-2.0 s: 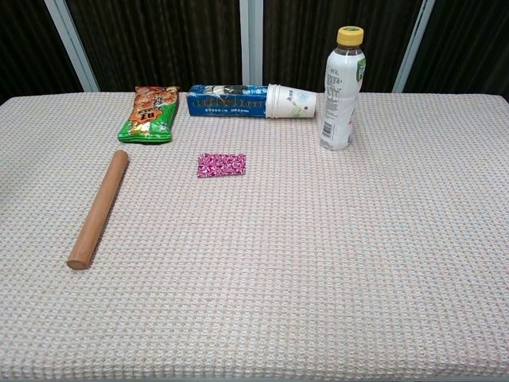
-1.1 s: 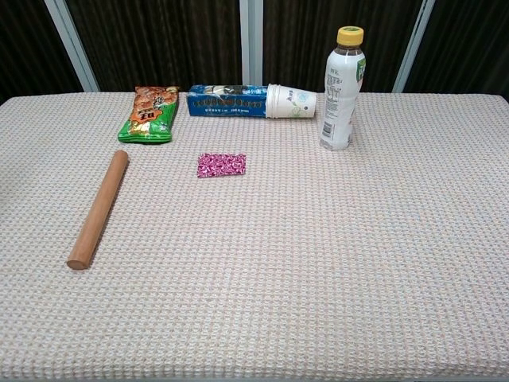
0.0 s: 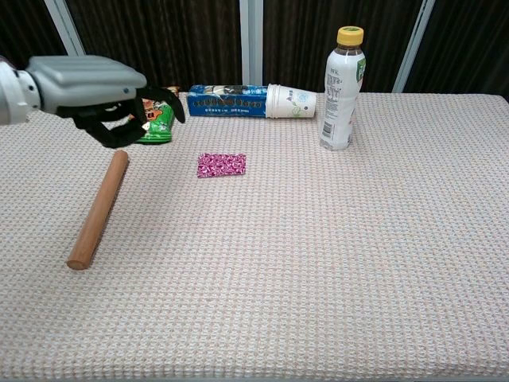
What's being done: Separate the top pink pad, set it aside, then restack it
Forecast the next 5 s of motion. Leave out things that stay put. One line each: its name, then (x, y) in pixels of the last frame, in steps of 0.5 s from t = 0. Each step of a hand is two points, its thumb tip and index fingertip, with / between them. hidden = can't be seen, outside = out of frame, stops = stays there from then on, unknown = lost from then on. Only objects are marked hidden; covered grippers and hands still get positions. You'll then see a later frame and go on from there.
pink patterned pad: (221, 165) (221, 165) (221, 165) (223, 167) (231, 189) (234, 195) stops
pink patterned pad: hidden hidden hidden hidden (224, 169) (224, 169) (224, 169) (208, 169) (208, 169) (206, 169) (183, 169)
grey and black robot hand: (144, 131)/(183, 121) (179, 158)/(213, 146) (182, 164)/(209, 154) (189, 174)/(216, 164) (196, 190)/(225, 182) (202, 180)/(234, 170) (212, 175)/(238, 162) (190, 177)/(217, 167) (178, 172)/(207, 162) (192, 179)/(219, 168) (171, 180)/(198, 170)

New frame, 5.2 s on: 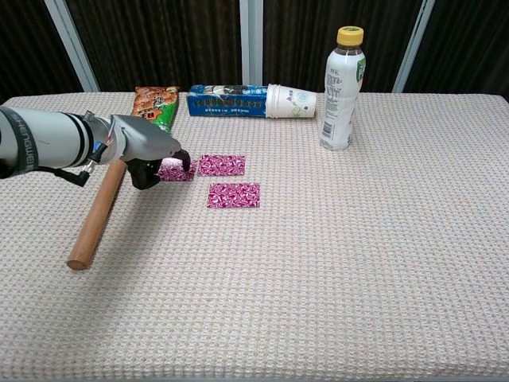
pink patterned pad: (222, 166) (222, 166) (222, 166) (222, 166) (222, 166) (221, 167) (229, 163) (225, 171) (225, 182) (229, 192) (234, 196)
grey and black robot hand: (158, 180)/(186, 170) (166, 172)/(195, 152) (188, 177)/(210, 149) (199, 178)/(218, 150) (208, 177)/(224, 151) (209, 180)/(223, 156) (216, 175)/(230, 152) (211, 183)/(226, 158) (211, 195)/(227, 169) (214, 206)/(230, 179) (218, 206)/(235, 180)

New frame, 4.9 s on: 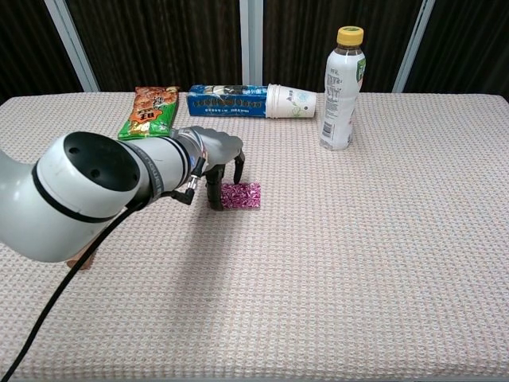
pink patterned pad: hidden (169, 169) (169, 169) (169, 169) (169, 170) (173, 171) (192, 168) (218, 181) (224, 188) (231, 194) (234, 196)
grey and black robot hand: (220, 209)/(236, 183) (213, 193)/(230, 166) (166, 173)/(182, 146) (159, 182)/(176, 155) (160, 184)/(175, 157) (167, 184)/(181, 159) (186, 182)/(200, 157) (212, 195)/(226, 169) (217, 201)/(230, 175) (224, 206)/(237, 179) (227, 200)/(240, 171)

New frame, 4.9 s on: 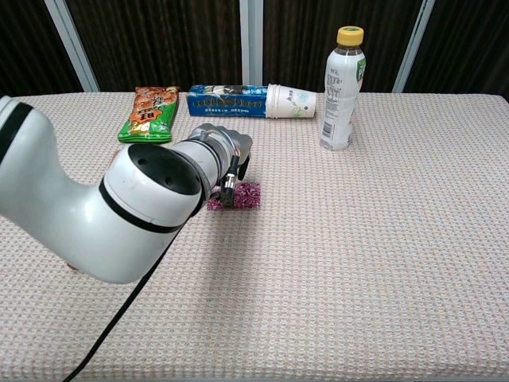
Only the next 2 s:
grey and black robot hand: (227, 207)/(240, 179) (227, 173)/(241, 138) (139, 123)/(159, 77) (52, 107)/(76, 52) outside

